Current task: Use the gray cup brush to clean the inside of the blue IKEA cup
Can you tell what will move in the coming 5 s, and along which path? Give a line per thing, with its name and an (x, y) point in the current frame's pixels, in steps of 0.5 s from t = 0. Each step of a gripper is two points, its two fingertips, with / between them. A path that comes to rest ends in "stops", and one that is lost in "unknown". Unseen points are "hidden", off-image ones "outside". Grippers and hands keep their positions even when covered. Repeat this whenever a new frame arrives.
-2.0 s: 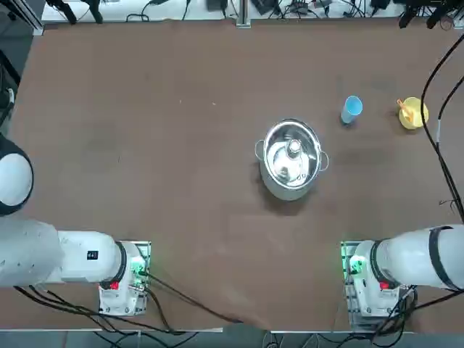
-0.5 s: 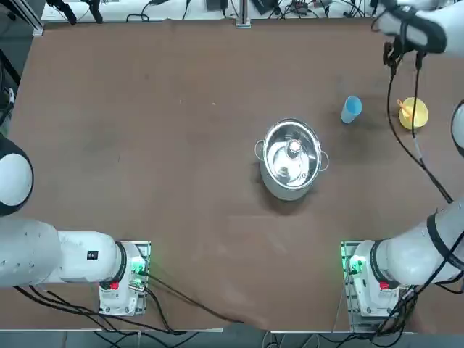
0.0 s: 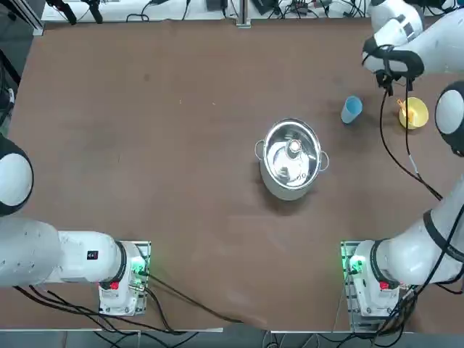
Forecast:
orange cup brush: (406, 110) (406, 110) (406, 110) (406, 110) (406, 110) (406, 110) (406, 110) (408, 109) (413, 99) (419, 79) (413, 66)
right gripper: (390, 95)/(410, 91) (389, 104)/(407, 99) (388, 103)/(405, 99) (390, 104)/(404, 102) (391, 107)/(404, 104) (393, 107)/(404, 104) (396, 107)/(404, 104) (400, 104)/(405, 102) (405, 92)/(410, 90) (414, 69)/(420, 68) (412, 54)/(417, 53)

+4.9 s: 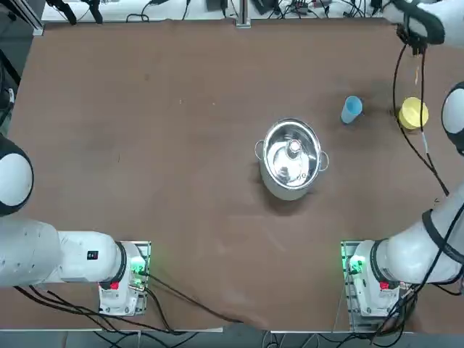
orange cup brush: (418, 67) (400, 65) (383, 64) (367, 69) (360, 88) (357, 97) (358, 100) (360, 103) (358, 102) stops
right gripper: (415, 54)/(421, 53) (400, 53)/(406, 52) (385, 51)/(391, 51) (371, 56)/(377, 57) (364, 75)/(369, 75) (361, 84)/(366, 85) (362, 88)/(367, 89) (363, 91)/(368, 91) (360, 88)/(365, 89) (353, 90)/(358, 91) (356, 90)/(361, 92)

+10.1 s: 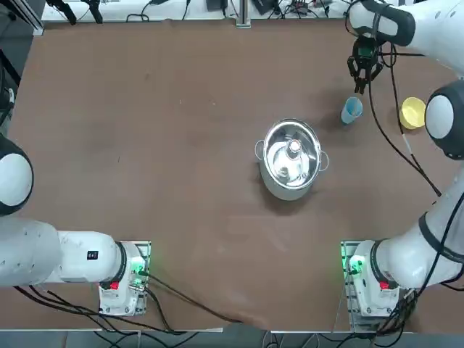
orange cup brush: (356, 105) (361, 104) (359, 98) (357, 93) (359, 86) (381, 75) (413, 71) (422, 82) (421, 96) (419, 104) (418, 106)
right gripper: (357, 92)/(362, 94) (362, 92)/(368, 93) (359, 85)/(364, 86) (358, 79)/(363, 80) (360, 71)/(366, 72) (381, 59)/(387, 59) (409, 58)/(416, 57) (419, 70)/(426, 68) (417, 85)/(423, 84) (416, 94)/(422, 92) (415, 98)/(420, 96)

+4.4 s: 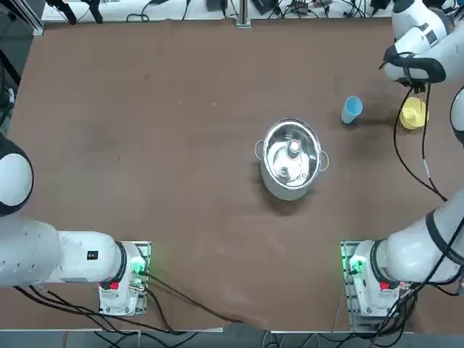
orange cup brush: (420, 103) (419, 105) (417, 108) (416, 109) (414, 110) (409, 110) stops
right gripper: (417, 93)/(423, 91) (415, 97)/(421, 95) (413, 100)/(419, 99) (411, 103)/(418, 102) (409, 105)/(416, 103) (403, 106)/(418, 102) (399, 103)/(419, 98) (393, 92)/(415, 86) (390, 75)/(414, 71) (392, 50)/(416, 50) (396, 27)/(422, 30)

